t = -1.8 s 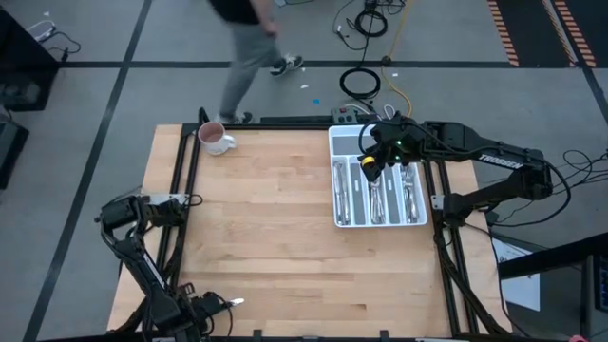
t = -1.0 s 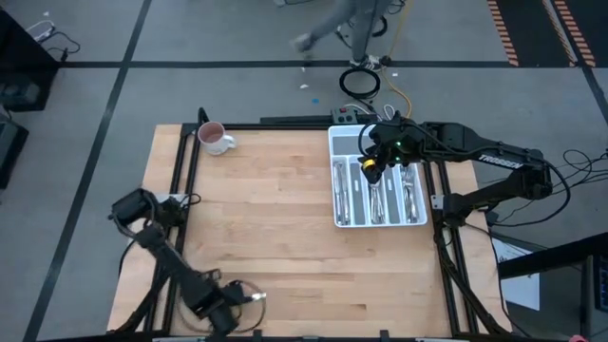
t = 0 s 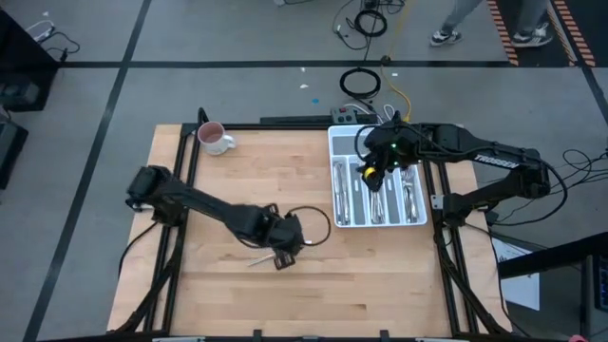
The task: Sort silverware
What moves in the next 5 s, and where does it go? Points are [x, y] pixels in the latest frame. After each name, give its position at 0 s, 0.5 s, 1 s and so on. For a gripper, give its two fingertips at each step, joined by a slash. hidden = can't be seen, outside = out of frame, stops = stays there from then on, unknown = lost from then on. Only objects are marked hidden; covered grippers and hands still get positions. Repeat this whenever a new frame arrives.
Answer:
silver table knife: [279, 253] [279, 253] [279, 253] [279, 253] [283, 254] [288, 252] [290, 251] [290, 251] [290, 251] [290, 251] [294, 248]
robot's left gripper: [289, 239]/[289, 239] [236, 249]/[238, 253] [266, 251]/[271, 263] [271, 249]/[274, 261] [275, 255]/[275, 257] [282, 249]/[282, 249] [256, 232]/[256, 232] [227, 225]/[227, 226] [222, 226]/[224, 228] stops
robot's right gripper: [357, 169]/[362, 160] [334, 200]/[336, 189] [333, 206]/[335, 194] [335, 207]/[337, 196] [337, 208]/[339, 196] [340, 203]/[342, 193] [337, 203]/[338, 194] [291, 247]/[290, 237] [281, 261]/[279, 250] [289, 253]/[287, 241] [295, 252]/[294, 251]

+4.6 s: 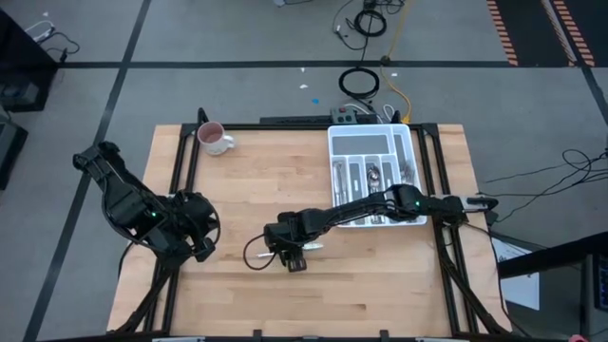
silver table knife: [290, 251] [295, 247] [300, 243] [314, 222] [335, 184] [351, 164] [359, 173] [348, 183] [346, 187] [344, 191] [343, 193]
robot's left gripper: [219, 223]/[221, 225] [219, 226]/[220, 228] [218, 227]/[219, 230] [217, 225]/[219, 228] [217, 225]/[218, 228] [217, 225]/[218, 227] [221, 217]/[223, 219] [222, 215]/[224, 218] [222, 214]/[224, 217] [224, 210]/[225, 213] [229, 187]/[231, 190]
robot's right gripper: [293, 253]/[292, 243] [294, 252]/[294, 252] [292, 247]/[292, 247] [312, 222]/[312, 222] [332, 180]/[332, 180] [346, 163]/[346, 163] [361, 174]/[361, 174] [351, 186]/[351, 186] [345, 194]/[345, 194] [343, 192]/[340, 191] [368, 182]/[368, 180]

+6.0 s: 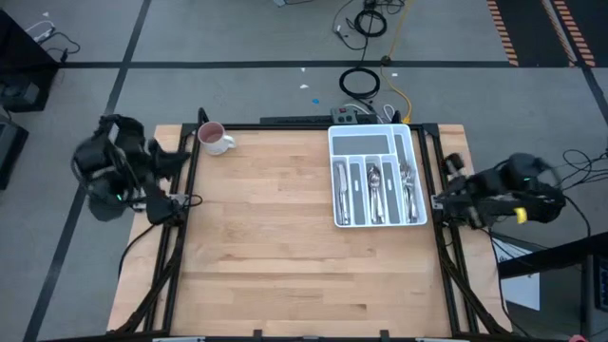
robot's left gripper: [192, 153]/[192, 155] [211, 198]/[210, 199] [216, 206]/[215, 208] [206, 202]/[205, 204] [214, 247]/[213, 249] [234, 238]/[232, 241] [222, 227]/[220, 229] [227, 228]/[225, 231] [228, 227]/[227, 229] [234, 220]/[233, 222] [234, 212]/[233, 215]
robot's right gripper: [434, 201]/[434, 201] [412, 210]/[412, 209] [396, 220]/[396, 219] [395, 222]/[394, 222] [395, 222]/[394, 222] [397, 223]/[397, 223] [400, 228]/[399, 228] [397, 234]/[397, 234] [397, 239]/[397, 238] [380, 212]/[380, 211] [382, 219]/[382, 218]

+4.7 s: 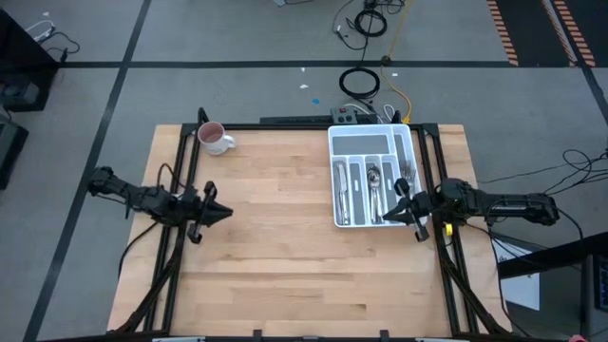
robot's left gripper: [234, 214]/[233, 216] [234, 214]/[232, 216] [238, 200]/[238, 202] stops

